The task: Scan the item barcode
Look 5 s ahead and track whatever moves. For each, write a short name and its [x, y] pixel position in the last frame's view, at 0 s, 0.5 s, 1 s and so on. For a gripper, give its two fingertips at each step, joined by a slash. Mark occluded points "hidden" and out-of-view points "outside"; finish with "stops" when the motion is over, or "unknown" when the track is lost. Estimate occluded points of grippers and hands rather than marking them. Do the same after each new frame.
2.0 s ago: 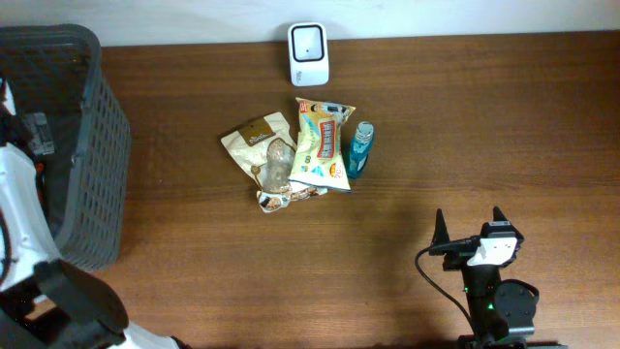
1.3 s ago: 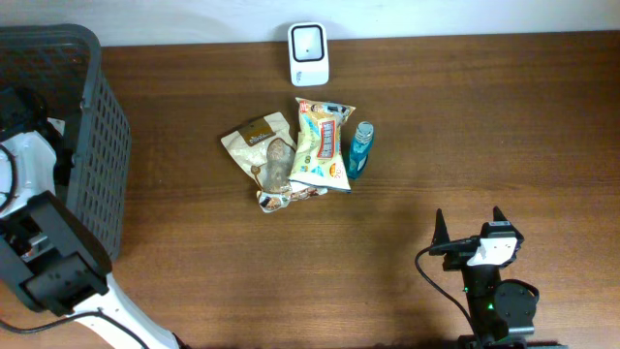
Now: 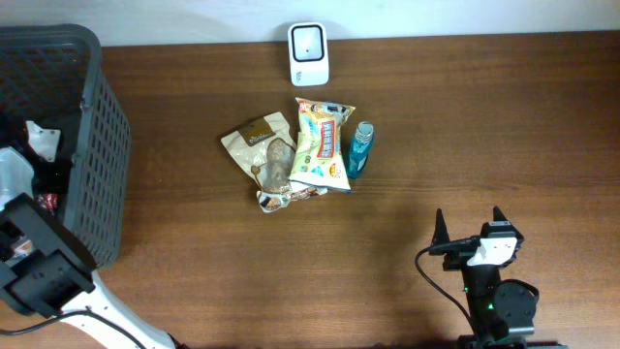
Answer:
red and black packet: [46, 189] [49, 190] [51, 191] [53, 192] [50, 180] [36, 150] [22, 121] [13, 79] [69, 55] [212, 78] [275, 142]
robot's left gripper: [46, 185]/[71, 185] [47, 183]/[76, 183] [45, 192]/[68, 190] [41, 198]/[75, 194] [63, 196]/[72, 195] [63, 183]/[72, 181] [49, 145]/[56, 142] outside [69, 18]/[69, 18] [215, 67]/[215, 66] [285, 126]/[285, 126]

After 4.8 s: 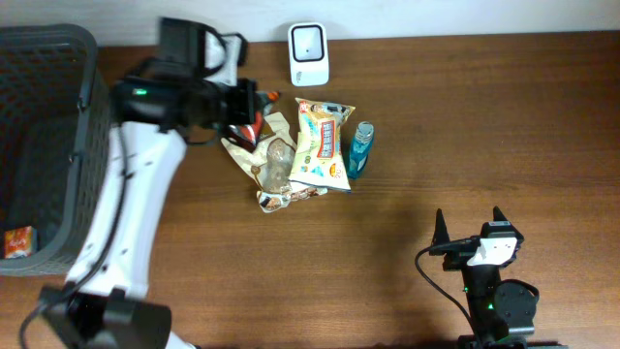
red and black packet: [252, 121] [310, 174] stops
small orange box: [19, 242] [19, 242] [19, 242] hidden hidden hidden hidden hidden hidden hidden [54, 154]
robot's left gripper: [258, 103]/[259, 103] [304, 146]/[328, 149] [265, 114]/[303, 113] [62, 85]/[124, 70] outside/[24, 128] outside/[57, 210] [4, 248]/[50, 231] [24, 250]/[62, 238] [20, 253]/[51, 246] [38, 247]/[39, 247] [17, 129]/[18, 128]

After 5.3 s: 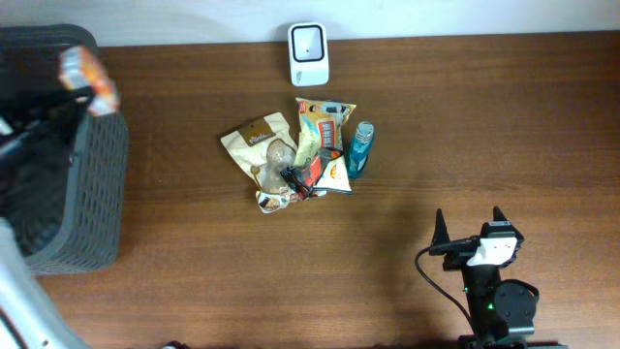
small orange box: [89, 80] [251, 106] [271, 127] hidden [301, 139] [299, 139] [296, 139] stops
robot's left gripper: [90, 90]/[91, 90] [247, 111]/[247, 112] [266, 135]/[267, 135] [291, 143]/[292, 144] [293, 143]/[302, 146] [290, 114]/[325, 121] [264, 97]/[283, 95] [224, 131]/[270, 133] [168, 127]/[224, 117] [157, 124]/[215, 114] [156, 124]/[214, 114]
robot's right gripper: [442, 211]/[493, 209] [442, 211]/[493, 209] [442, 211]/[493, 209] [442, 211]/[493, 209] [442, 211]/[493, 209] [442, 211]/[493, 209] [442, 211]/[493, 209] [442, 211]/[493, 209] [442, 211]/[493, 209] [414, 220]/[455, 206] [413, 223]/[447, 200]

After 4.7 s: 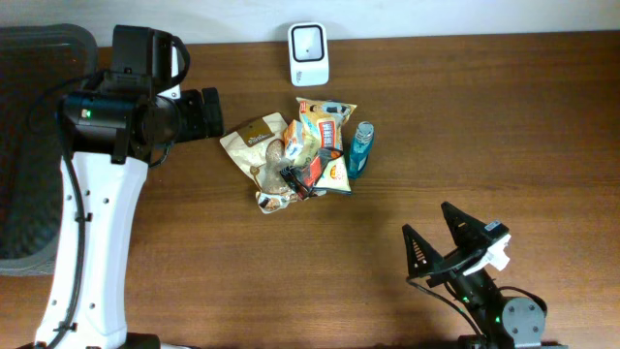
teal mouthwash bottle: [359, 150] [359, 150] [359, 150] [359, 150] [359, 150] [359, 150] [359, 150] [364, 152] [369, 155] [377, 158] [386, 169]
robot's right gripper: [408, 225]/[443, 205] [412, 202]/[449, 186] [368, 141]/[394, 142] [352, 127]/[391, 143] [360, 124]/[385, 139] [353, 126]/[377, 139] [357, 130]/[374, 136] [358, 130]/[372, 133] [366, 136]/[375, 136] [371, 145]/[378, 141] [391, 157]/[396, 153]

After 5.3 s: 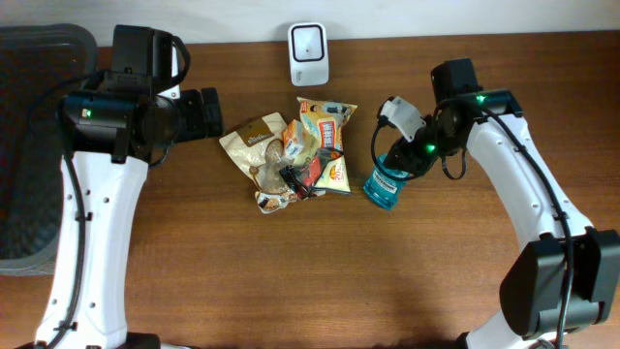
teal mouthwash bottle: [389, 180] [398, 163] [396, 157] [395, 157] [395, 157] [395, 157] [395, 157] [395, 157] [395, 157] [394, 155] [391, 149]
robot's right gripper: [390, 162]/[394, 157] [400, 147]/[404, 142] [395, 144]/[400, 138] [388, 121]/[423, 93] [419, 90]/[472, 99] [440, 119]/[497, 138] [401, 141]/[454, 162] [383, 126]/[427, 150] [388, 128]/[416, 142] [393, 132]/[415, 143] [398, 135]/[411, 142]

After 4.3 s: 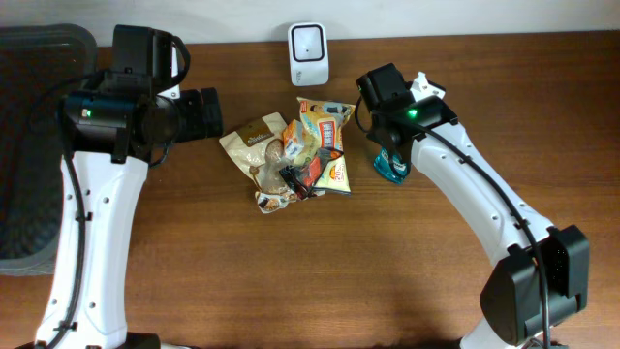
teal mouthwash bottle: [395, 157] [392, 151] [390, 145] [379, 135] [388, 138] [392, 140] stops
robot's right gripper: [392, 129]/[415, 141] [397, 135]/[412, 143] [398, 133]/[407, 136] [383, 120]/[393, 120] [397, 122]/[409, 120] [385, 128]/[404, 124] [382, 120]/[428, 116] [404, 137]/[458, 138] [395, 179]/[451, 179] [381, 185]/[430, 187] [370, 167]/[417, 168]

